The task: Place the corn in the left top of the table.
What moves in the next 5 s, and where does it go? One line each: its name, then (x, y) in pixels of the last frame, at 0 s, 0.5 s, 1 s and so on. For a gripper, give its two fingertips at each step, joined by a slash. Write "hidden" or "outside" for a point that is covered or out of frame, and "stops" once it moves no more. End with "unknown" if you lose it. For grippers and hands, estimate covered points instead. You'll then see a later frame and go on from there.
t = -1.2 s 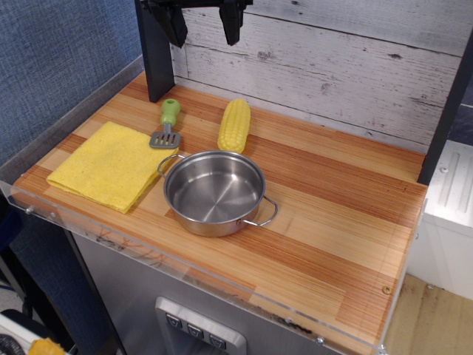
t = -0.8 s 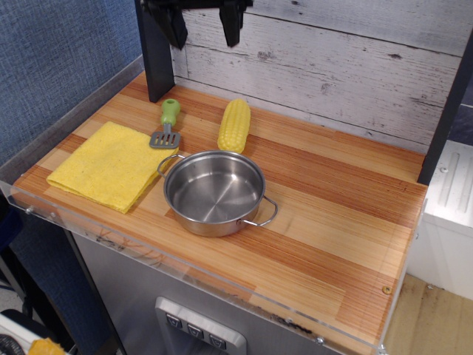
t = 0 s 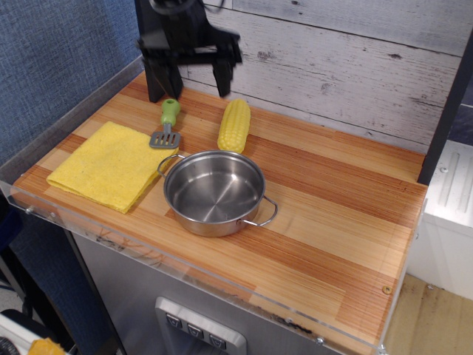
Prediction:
yellow toy corn cob: (234, 126) (234, 126) (234, 126) (232, 126) (225, 116) (215, 88) (228, 63) (265, 70) (301, 85) (329, 118) (345, 150)
black robot gripper: (175, 98)/(224, 96) (202, 119)/(249, 119) (209, 134)/(254, 135) (212, 140)/(252, 141) (208, 129)/(245, 130) (196, 101)/(236, 101) (208, 76)/(251, 77) (243, 82)/(288, 86) (278, 94)/(324, 103) (305, 125)/(351, 139) (320, 155)/(366, 172)

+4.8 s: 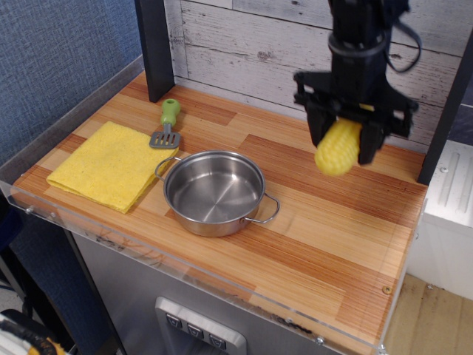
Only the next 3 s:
yellow toy corn cob: (343, 141) (347, 163) (352, 185) (356, 206) (350, 204) stops
black robot gripper: (319, 147)/(364, 163) (322, 166)/(369, 184) (325, 185)/(373, 205) (328, 203)/(378, 225) (322, 183)/(376, 203) (316, 109)/(376, 126) (292, 64)/(355, 75)

